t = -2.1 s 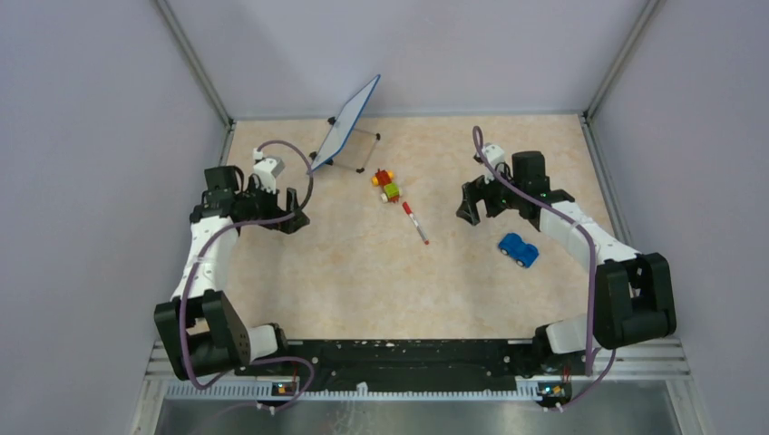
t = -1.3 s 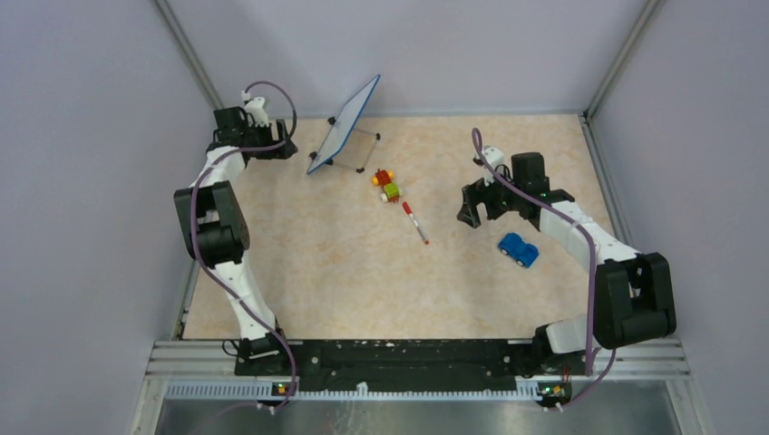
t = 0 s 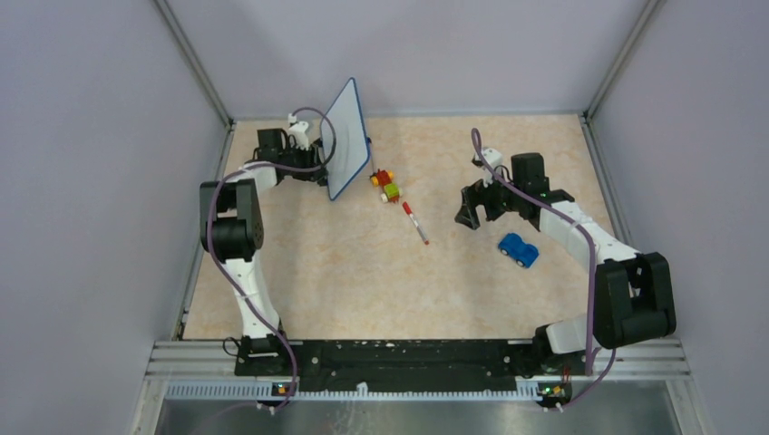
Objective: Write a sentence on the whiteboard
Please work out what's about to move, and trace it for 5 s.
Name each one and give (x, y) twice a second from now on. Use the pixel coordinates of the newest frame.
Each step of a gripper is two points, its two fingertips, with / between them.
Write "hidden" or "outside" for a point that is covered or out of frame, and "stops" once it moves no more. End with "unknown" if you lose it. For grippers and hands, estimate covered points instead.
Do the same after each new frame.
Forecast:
blue-framed whiteboard: (346, 139) (354, 157) (356, 160) (356, 160) (356, 160) (358, 160) (371, 161) (392, 162) stops
white marker pen: (416, 224) (418, 227) (418, 227) hidden hidden (435, 218) (458, 195) (480, 185) (490, 181) stops
red marker cap: (407, 208) (411, 211) (411, 211) hidden hidden (423, 208) (448, 182) (472, 171) (483, 167) stops
red, yellow and green brick toy: (386, 185) (393, 197) (394, 198) (394, 198) (392, 199) (390, 199) (390, 197) hidden hidden hidden hidden
robot's left gripper: (319, 171)/(328, 173) (352, 199)/(355, 200) (304, 183)/(314, 182) (294, 184)/(306, 182) (289, 181)/(305, 184) (299, 176)/(314, 185) (330, 190)/(340, 200) (383, 220)/(390, 234) (383, 194)/(379, 220) (378, 205)/(364, 219) (375, 210)/(365, 218)
robot's right gripper: (456, 218)/(477, 202) (454, 218)/(474, 201) (422, 240)/(437, 223) (414, 239)/(424, 229) (423, 241)/(424, 240) (446, 232)/(447, 231) (477, 208)/(478, 208) (490, 205)/(491, 205) (499, 203)/(499, 202) stops

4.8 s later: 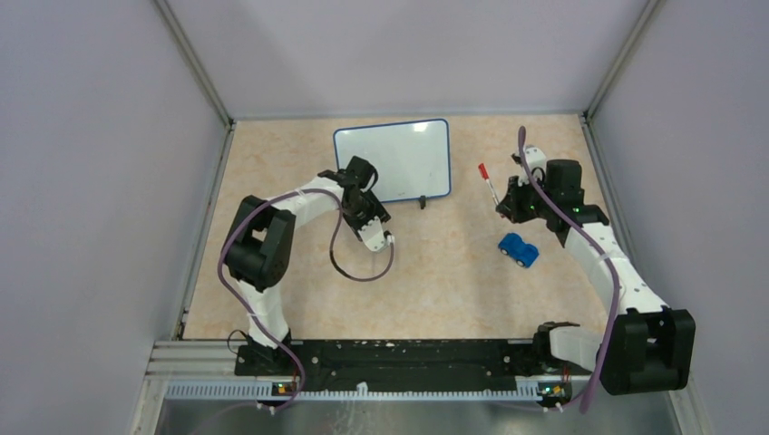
blue-framed whiteboard: (392, 162) (383, 157) (376, 172) (400, 193) (406, 205) (406, 205) (406, 205) (406, 205) (406, 205) (408, 201) (412, 198)
red marker cap: (483, 171) (485, 171) (488, 168) (490, 167) (497, 162) stops
robot's left gripper: (375, 209)/(363, 220) (376, 212)/(373, 214) (386, 225)/(383, 226) (398, 247)/(395, 248) (421, 258)/(402, 266) (447, 216)/(433, 239) (358, 137)/(365, 153) (356, 171)/(360, 174) (359, 180)/(359, 181) (362, 179)/(362, 179) (368, 176)/(368, 176)

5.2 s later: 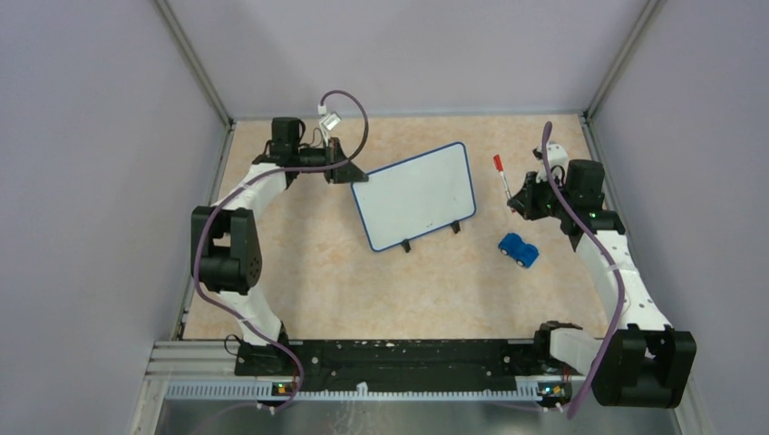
blue-framed whiteboard: (413, 197) (412, 201) (418, 207) (428, 212) stops
white marker pen: (503, 179) (503, 179) (503, 179) (503, 179) (492, 180) (473, 182) (453, 183) (423, 222) (417, 232) (419, 235) (403, 206)
red marker cap: (497, 162) (497, 162) (497, 162) (497, 162) (484, 163) (461, 166) (437, 168) (404, 212) (399, 226) (401, 229) (383, 203)
robot's left gripper: (369, 177)/(369, 177) (367, 187)/(367, 187) (375, 197)/(375, 197) (385, 205)/(385, 205) (391, 208)/(391, 208) (376, 208)/(387, 211) (343, 152)/(354, 167) (393, 211)/(392, 226) (401, 222)/(401, 227) (405, 231)/(405, 231) (390, 205)/(390, 206)
robot's right gripper: (511, 201)/(512, 201) (511, 201)/(512, 201) (511, 201)/(512, 201) (510, 201)/(511, 201) (510, 201)/(511, 201) (509, 190)/(510, 190) (474, 191)/(475, 191) (444, 234)/(444, 233) (441, 243)/(441, 241) (440, 244)/(441, 239) (422, 227)/(435, 193)

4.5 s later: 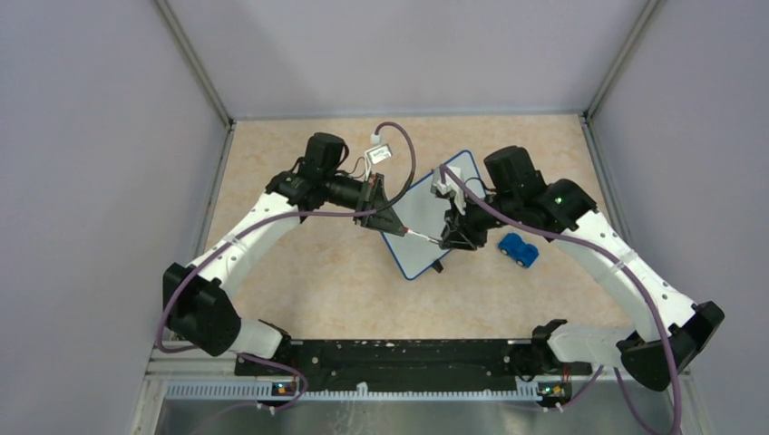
white marker pen: (419, 236) (402, 203) (392, 180) (394, 176) (397, 179) (407, 176) (428, 176) (444, 194) (446, 214) (444, 227) (446, 236)
red marker cap: (401, 230) (382, 201) (370, 181) (371, 178) (375, 180) (362, 174) (328, 166) (308, 166) hidden hidden (314, 264)
robot's left gripper: (405, 231)/(405, 231) (388, 203)/(388, 203) (375, 182)/(375, 183) (377, 177)/(377, 178) (383, 180)/(383, 181) (382, 181)/(382, 182) (328, 164)/(328, 164) (305, 201)/(305, 201) (315, 247)/(315, 247) (315, 252)/(321, 256) (329, 211)/(342, 219)
robot's right gripper: (439, 246)/(441, 236) (421, 225)/(434, 191) (399, 189)/(406, 169) (397, 182)/(401, 172) (393, 183)/(395, 178) (397, 180)/(398, 179) (432, 172)/(432, 171) (449, 198)/(450, 197) (446, 217)/(447, 215) (443, 225)/(444, 223) (447, 236)/(448, 234)

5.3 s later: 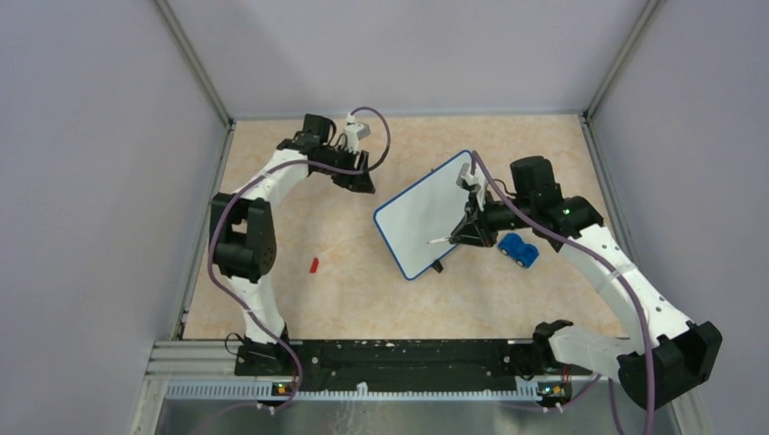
blue-framed whiteboard: (433, 215) (433, 215) (434, 217) (442, 225) (449, 230) (449, 230) (449, 230) (449, 230) (449, 229) (445, 227) (441, 224)
robot's left gripper: (364, 186)/(374, 190) (395, 200)/(402, 201) (414, 217)/(418, 218) (420, 228)/(423, 229) (426, 231)/(431, 233) (392, 195)/(399, 199) (364, 234)/(369, 237) (405, 236)/(405, 236) (419, 242)/(419, 242) (416, 240)/(416, 240) (410, 233)/(412, 234)

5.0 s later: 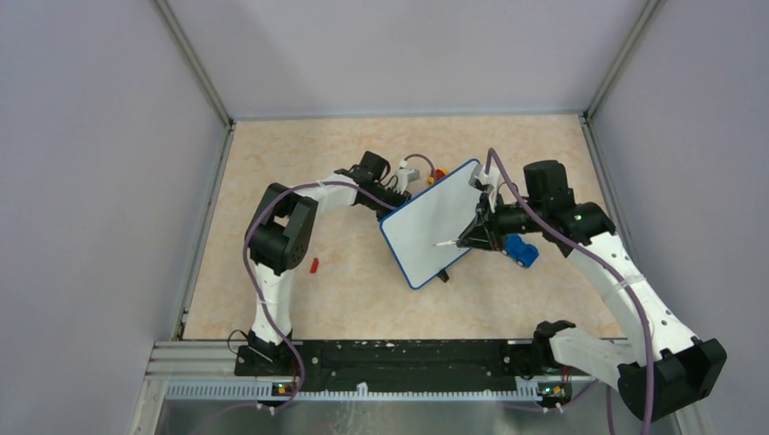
white marker pen: (454, 243) (450, 231) (437, 226) (425, 230) (417, 232) (416, 226) (416, 225) (415, 222) (413, 217) stops
robot's left gripper: (409, 231)/(412, 233) (346, 173)/(362, 178) (325, 188)/(340, 196) (352, 204)/(361, 213) (375, 213)/(378, 218) (389, 215)/(390, 216) (393, 206)/(393, 206) stops
robot's right gripper: (458, 240)/(459, 238) (450, 229)/(451, 227) (435, 226)/(436, 224) (422, 228)/(423, 226) (418, 232)/(418, 230) (416, 224)/(416, 222) (416, 224)/(416, 222) (416, 222)/(416, 220) (410, 217)/(411, 215) stops

